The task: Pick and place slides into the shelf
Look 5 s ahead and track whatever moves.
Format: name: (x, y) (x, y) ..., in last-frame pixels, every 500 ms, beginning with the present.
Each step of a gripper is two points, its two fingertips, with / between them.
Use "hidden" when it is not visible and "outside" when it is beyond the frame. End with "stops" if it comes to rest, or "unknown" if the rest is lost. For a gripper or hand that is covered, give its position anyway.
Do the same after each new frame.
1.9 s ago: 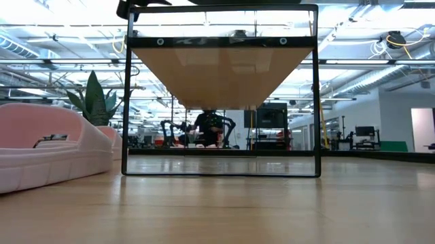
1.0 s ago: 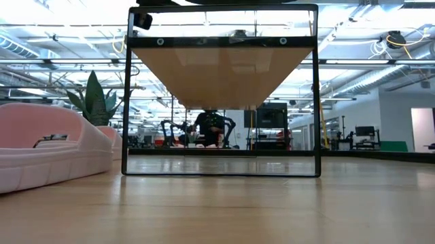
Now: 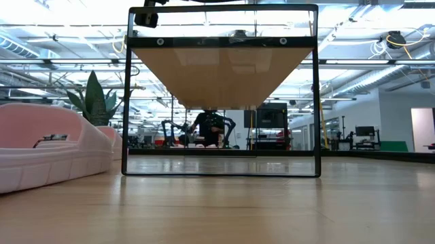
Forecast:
black slide sandal: (217, 0) (226, 0) (222, 2) (215, 5) (216, 7) (221, 22) (219, 40) (215, 54) (215, 62) (217, 65) (221, 73)
robot's left gripper: outside outside (185, 4)/(185, 4) (177, 16)/(177, 15) (169, 14)/(169, 13) (181, 35)/(181, 34) (177, 45)/(177, 45) (175, 54)/(175, 53) (169, 65)/(169, 64) (179, 58)/(180, 58) (178, 67)/(179, 67)

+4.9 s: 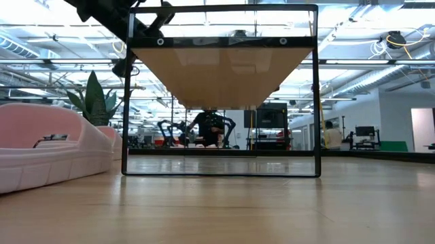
black slide sandal: (220, 72) (224, 77) stops
robot's left gripper: (177, 67)/(177, 66) (179, 78)/(180, 78) (175, 80)/(175, 80) (173, 81)/(173, 81) (175, 79)/(176, 79) (173, 88)/(177, 83) (172, 88)/(177, 83) (174, 87)/(179, 81) (169, 90)/(175, 85) (173, 87)/(178, 82) (169, 92)/(179, 82)

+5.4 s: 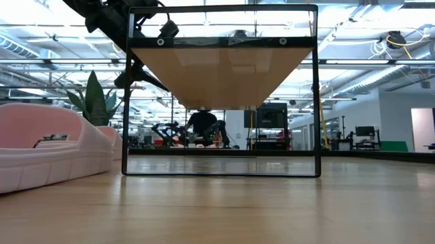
robot's left gripper: (170, 90)/(183, 76) (142, 82)/(155, 70) (91, 93)/(106, 85) (89, 105)/(97, 103) (77, 112)/(81, 114) (79, 107)/(86, 106) (103, 102)/(110, 96) (110, 113)/(114, 105) (108, 119)/(114, 113) (118, 102)/(119, 96) (123, 109)/(118, 99)

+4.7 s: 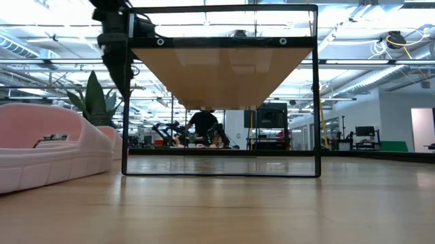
robot's left gripper: (124, 95)/(121, 88) (122, 114)/(118, 104) (119, 115)/(117, 108) (119, 118)/(116, 112) (112, 122)/(110, 114) (110, 129)/(108, 121) (109, 139)/(108, 130) (108, 136)/(107, 126) (107, 138)/(106, 128) (103, 142)/(103, 131) (103, 141)/(104, 130)

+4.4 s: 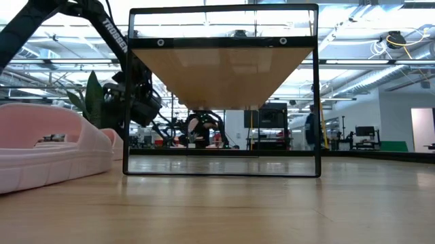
pink slide sandal: (81, 144) (82, 144) (82, 144) (83, 144) (82, 143) (90, 139) (103, 126) (111, 110) (109, 92) (103, 67) (88, 35)
robot's left gripper: (104, 143)/(104, 132) (103, 141)/(103, 130) (104, 140)/(105, 128) (102, 132)/(101, 131) (91, 130)/(91, 130) (104, 118)/(104, 118) (113, 94)/(113, 94) (111, 73)/(111, 73) (111, 56)/(111, 56) (102, 30)/(102, 30) outside

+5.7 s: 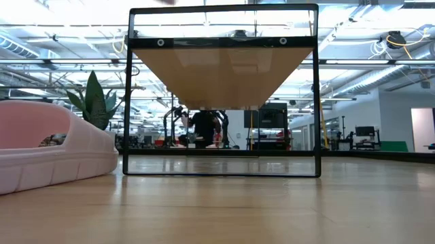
pink slide sandal: (162, 0) hidden hidden (268, 0) (257, 8) (246, 16) (240, 21) (237, 23) (235, 21) (234, 20) (231, 20)
robot's left gripper: outside outside outside outside outside outside outside (188, 6)/(188, 6) outside (184, 0)/(184, 0) (175, 3)/(175, 3)

